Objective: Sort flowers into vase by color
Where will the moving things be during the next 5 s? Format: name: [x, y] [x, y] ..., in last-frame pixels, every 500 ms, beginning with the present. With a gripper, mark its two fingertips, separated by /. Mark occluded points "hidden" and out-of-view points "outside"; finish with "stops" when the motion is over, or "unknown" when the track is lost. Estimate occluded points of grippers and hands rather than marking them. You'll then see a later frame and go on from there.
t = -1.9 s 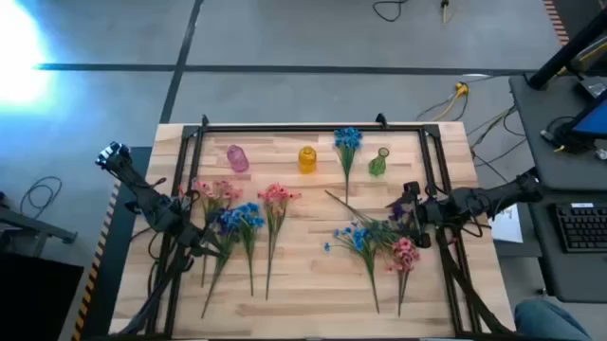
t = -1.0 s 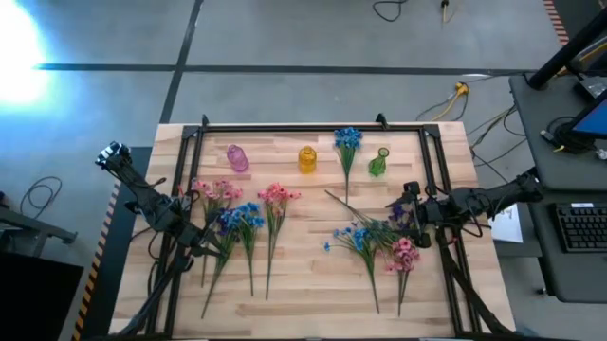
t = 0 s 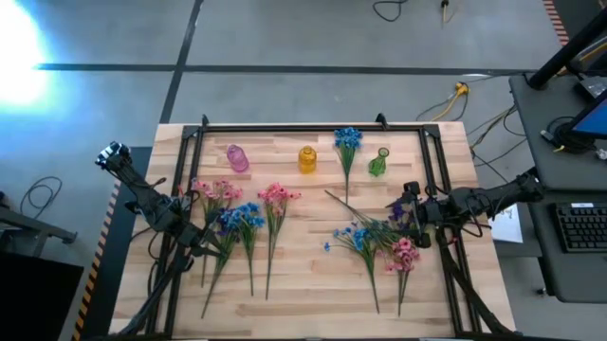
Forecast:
robot's left gripper: [226, 255]/[225, 258] [226, 255]/[225, 258] [225, 255]/[224, 257] [205, 242]/[204, 245] [206, 221]/[205, 224] [210, 214]/[209, 217] [224, 215]/[223, 217] [245, 207]/[245, 210] [261, 223]/[261, 226] [252, 210]/[252, 212] [245, 204]/[246, 207]
robot's right gripper: [387, 233]/[382, 212] [387, 233]/[382, 212] [387, 233]/[382, 212] [391, 227]/[385, 206] [387, 194]/[388, 180] [395, 190]/[393, 175] [396, 186]/[393, 174] [392, 180]/[391, 174] [370, 201]/[374, 194] [359, 232]/[372, 225] [354, 256]/[371, 246]

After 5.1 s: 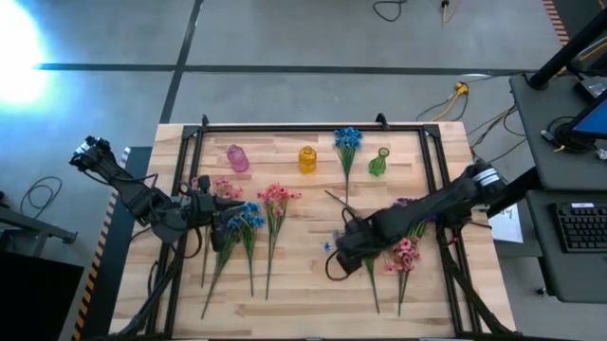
blue flower bunch: [358, 252] [358, 252] [355, 252] [353, 252] [349, 252] [352, 236] [360, 221] [376, 202] [389, 185] [384, 189] [380, 193]
pink flower bunch: [384, 238] [384, 238] [383, 238] [382, 238] [380, 236] [370, 228] [368, 221] [374, 217] [378, 216] [374, 213] [375, 212]
purple flower bunch: [400, 241] [400, 241] [400, 241] [399, 241] [397, 239] [390, 237] stops
robot's left gripper: [245, 204]/[246, 207] [245, 204]/[245, 206] [245, 204]/[245, 206] [244, 200]/[245, 203] [244, 200]/[245, 203] [244, 200]/[245, 203] [244, 200]/[245, 203] [244, 200]/[245, 203] [249, 204]/[250, 207] [259, 221]/[259, 223] [297, 222]/[299, 232]
robot's right gripper: [355, 263]/[371, 252] [361, 269]/[378, 259] [358, 267]/[375, 259] [350, 270]/[365, 262] [361, 264]/[363, 263] [357, 256]/[357, 256] [363, 236]/[364, 236] [373, 227]/[373, 227] [380, 197]/[380, 197] [376, 211]/[376, 211] [376, 211]/[376, 211]

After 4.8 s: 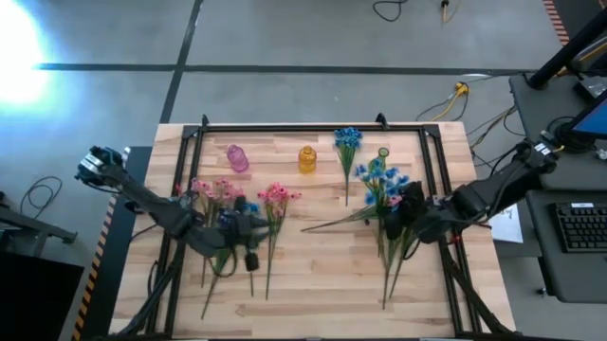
blue flower bunch: [381, 192] [378, 194] [378, 194] [378, 194] [379, 192] [388, 179] [396, 169] [391, 171] [379, 173] [360, 170] [331, 158]
robot's left gripper: [281, 225]/[282, 230] [313, 217]/[318, 231] [325, 222]/[328, 233] [327, 218]/[331, 228] [328, 223]/[328, 224] [326, 227]/[326, 227] [328, 228]/[329, 231] [330, 220]/[334, 231] [307, 207]/[309, 218] [268, 182]/[272, 193] [246, 169]/[250, 179]
robot's right gripper: [377, 211]/[377, 210] [373, 211]/[374, 211] [373, 212]/[374, 211] [373, 211]/[374, 211] [373, 211]/[373, 210] [372, 195]/[373, 195] [378, 184]/[378, 184] [377, 186]/[377, 185] [370, 187]/[370, 187] [334, 179]/[334, 179] [309, 163]/[310, 162]

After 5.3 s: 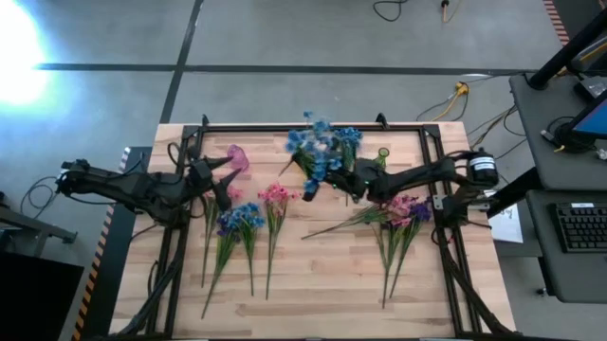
blue flower bunch: [314, 151] [289, 135] [266, 122] [253, 120] [235, 122] [234, 124] [233, 126] [233, 128] [233, 130] [232, 134] [232, 137]
robot's left gripper: [233, 158]/[240, 168] [219, 150]/[226, 159] [206, 146]/[212, 154] stops
robot's right gripper: [292, 154]/[292, 153] [263, 135]/[264, 134] [257, 125]/[257, 124] [239, 128]/[240, 127] [230, 127]/[231, 126] [230, 130]/[231, 129] [231, 133]/[232, 132] [231, 133]/[232, 132] [231, 141]/[236, 133] [231, 148]/[240, 134] [234, 152]/[244, 137]

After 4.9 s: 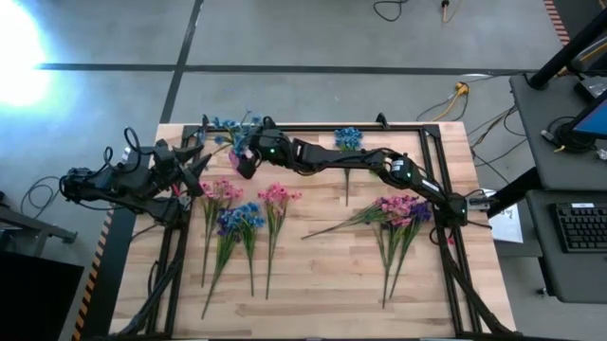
blue flower bunch: [231, 136] [235, 139] [238, 140] [240, 140] [243, 135] stops
robot's left gripper: [205, 147]/[212, 155] [201, 142]/[208, 150] [201, 143]/[208, 151] [206, 147]/[213, 155] [210, 152]/[216, 160] [228, 180]/[231, 189] [235, 208]/[239, 216] [245, 228]/[250, 237] [264, 243]/[268, 254] [268, 239]/[272, 251] [257, 232]/[260, 244]
robot's right gripper: [233, 151]/[243, 136] [236, 153]/[246, 137] [242, 159]/[251, 143] [260, 166]/[268, 149] [271, 174]/[278, 156] [286, 186]/[292, 168] [312, 207]/[317, 185] [353, 223]/[358, 202] [374, 231]/[380, 211] [365, 229]/[380, 219] [358, 238]/[374, 235]

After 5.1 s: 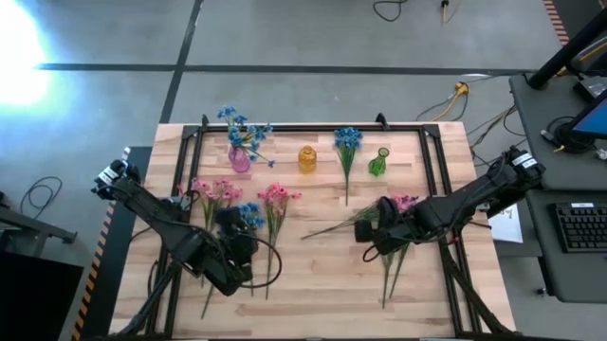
pink flower bunch: [376, 214] [376, 214] [376, 214] [376, 214] [376, 214] [376, 214] [375, 214] [371, 210] [361, 196] [353, 195] [339, 194]
purple flower bunch: [388, 236] [388, 236] [388, 236] [388, 236] [388, 236] [388, 236] [388, 236] [387, 233] [381, 221] [379, 220] [377, 219]
purple flower bunch: [410, 226] [410, 226] [410, 226] [410, 226] [410, 226] [410, 226] [410, 226] [409, 224] [407, 216] [404, 214] [400, 211]
robot's left gripper: [254, 230]/[256, 242] [237, 222]/[239, 233] [227, 219]/[229, 231] [226, 217]/[229, 229] [226, 213]/[229, 225] [225, 211]/[227, 223] [221, 204]/[223, 215] stops
robot's right gripper: [356, 232]/[373, 232] [339, 221]/[354, 223] [336, 219]/[350, 223] [327, 219]/[340, 224] [326, 225]/[340, 232] [331, 224]/[345, 234] [326, 217]/[339, 227] [335, 218]/[341, 222] [337, 222]/[337, 222] [347, 220]/[347, 220] [343, 216]/[343, 216]

